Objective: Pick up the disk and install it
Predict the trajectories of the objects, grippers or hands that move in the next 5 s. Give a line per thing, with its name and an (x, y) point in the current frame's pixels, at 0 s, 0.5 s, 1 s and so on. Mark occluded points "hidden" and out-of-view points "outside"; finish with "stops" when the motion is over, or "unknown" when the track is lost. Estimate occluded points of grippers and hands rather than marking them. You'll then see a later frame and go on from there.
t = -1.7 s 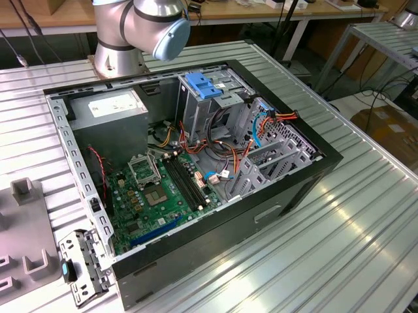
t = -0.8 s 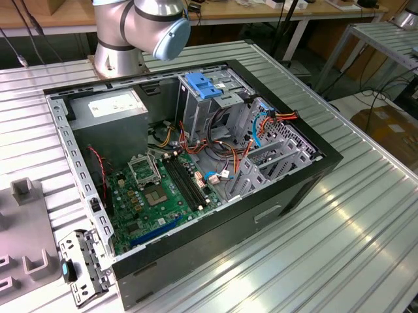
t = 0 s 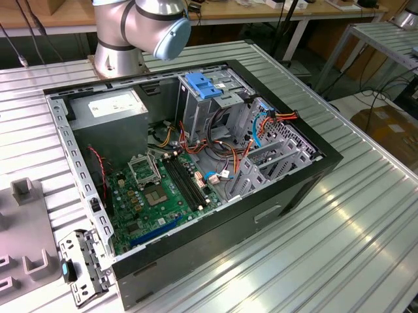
hard disk in blue caddy: hidden (3, 104) (5, 99) (8, 90) (9, 84) (10, 81) (11, 80) (11, 78) (13, 74) (14, 70) (15, 68)

